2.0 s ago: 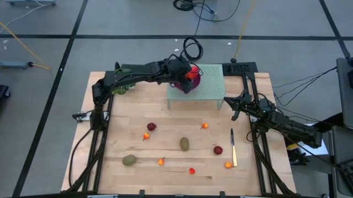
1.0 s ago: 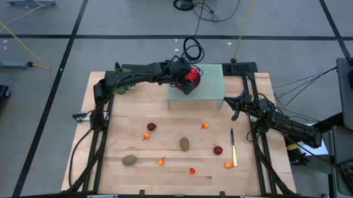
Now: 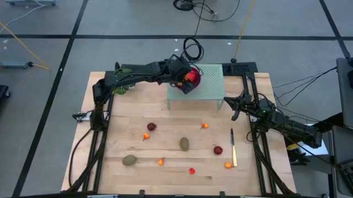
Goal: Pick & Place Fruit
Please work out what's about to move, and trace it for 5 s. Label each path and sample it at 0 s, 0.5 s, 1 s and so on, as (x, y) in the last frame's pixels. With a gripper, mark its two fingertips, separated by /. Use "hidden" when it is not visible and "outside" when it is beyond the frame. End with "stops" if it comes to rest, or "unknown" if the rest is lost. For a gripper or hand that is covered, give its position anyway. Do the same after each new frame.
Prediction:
robot's left gripper: (184, 71)/(190, 80) (175, 63)/(181, 69) (162, 73)/(164, 75) (159, 83)/(160, 83) (158, 111)/(158, 111) (146, 136)/(146, 136) (129, 151)/(129, 151) (123, 157)/(123, 158) (124, 155)/(127, 160) (124, 149)/(130, 162) (125, 151)/(130, 163)

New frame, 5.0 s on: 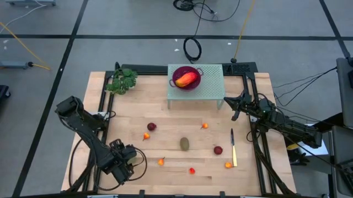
brown-green kiwi: (129, 160) (129, 160) (131, 157) (134, 150) (138, 142) (148, 123) (168, 86) (185, 73) stops
robot's left gripper: (125, 151)/(130, 163) (126, 152)/(130, 165) (128, 154)/(131, 166) (129, 157)/(130, 164) (132, 149)/(134, 156) (149, 118)/(154, 123) (168, 79)/(174, 84) (185, 69)/(192, 74) (183, 66)/(188, 71) stops

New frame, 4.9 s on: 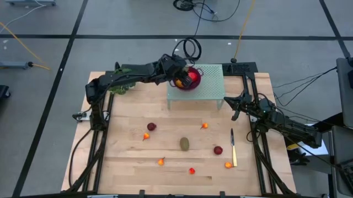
robot's left gripper: (182, 67)/(188, 72) (182, 67)/(188, 72) (181, 66)/(188, 72) (182, 65)/(190, 73) (179, 62)/(187, 70) (166, 78)/(172, 82) (170, 99)/(172, 100) (177, 108)/(177, 108) (168, 111)/(168, 111) (151, 111)/(151, 111) (142, 111)/(142, 111)
robot's right gripper: (224, 99)/(224, 99) (224, 99)/(224, 99) (224, 99)/(224, 99) (224, 99)/(224, 99) (224, 99)/(224, 99) (224, 99)/(224, 99) (224, 99)/(224, 99) (224, 99)/(224, 99) (224, 101)/(224, 101) (225, 97)/(225, 97) (211, 103)/(211, 103)

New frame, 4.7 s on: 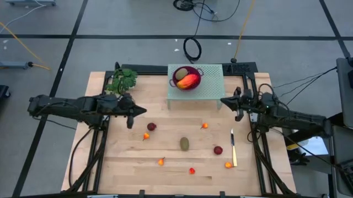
robot's left gripper: (147, 110)/(147, 110) (140, 111)/(140, 111) (136, 115)/(136, 115) (133, 117)/(133, 117) (133, 117)/(133, 117) (133, 117)/(133, 117) (133, 118)/(133, 119) stops
robot's right gripper: (221, 99)/(221, 99) (205, 107)/(205, 107) (189, 124)/(189, 124) (176, 137)/(176, 137) (181, 141)/(181, 141) (184, 141)/(184, 141) (183, 144)/(183, 144) (182, 143)/(183, 143) (180, 143)/(186, 139) stops

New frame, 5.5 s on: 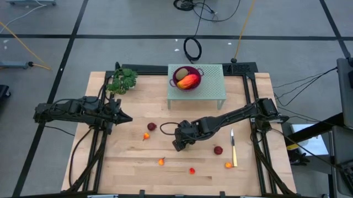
brown-green kiwi: (184, 144) (184, 144) (184, 144) (184, 144) (184, 144) (184, 144) (184, 144) (184, 144) (184, 144) hidden (182, 125)
robot's right gripper: (179, 144)/(187, 139) (178, 145)/(189, 138) (178, 145)/(188, 138) (179, 144)/(190, 138) (179, 145)/(191, 139) (179, 145)/(189, 139) (180, 146)/(190, 139) (181, 146)/(191, 139) (182, 146)/(191, 140) (184, 146)/(189, 143) (178, 126)/(183, 123)

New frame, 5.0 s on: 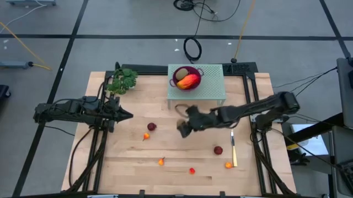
brown-green kiwi: (182, 125) (191, 91) (188, 79) (182, 77) (179, 78) stops
robot's right gripper: (178, 126)/(183, 123) (187, 92)/(191, 88) (185, 78)/(190, 73) (176, 78)/(180, 72) (175, 79)/(179, 72) (176, 79)/(180, 72) (177, 79)/(182, 71) (178, 79)/(183, 70) (182, 82)/(187, 72) (189, 95)/(193, 87) (199, 116)/(202, 110)

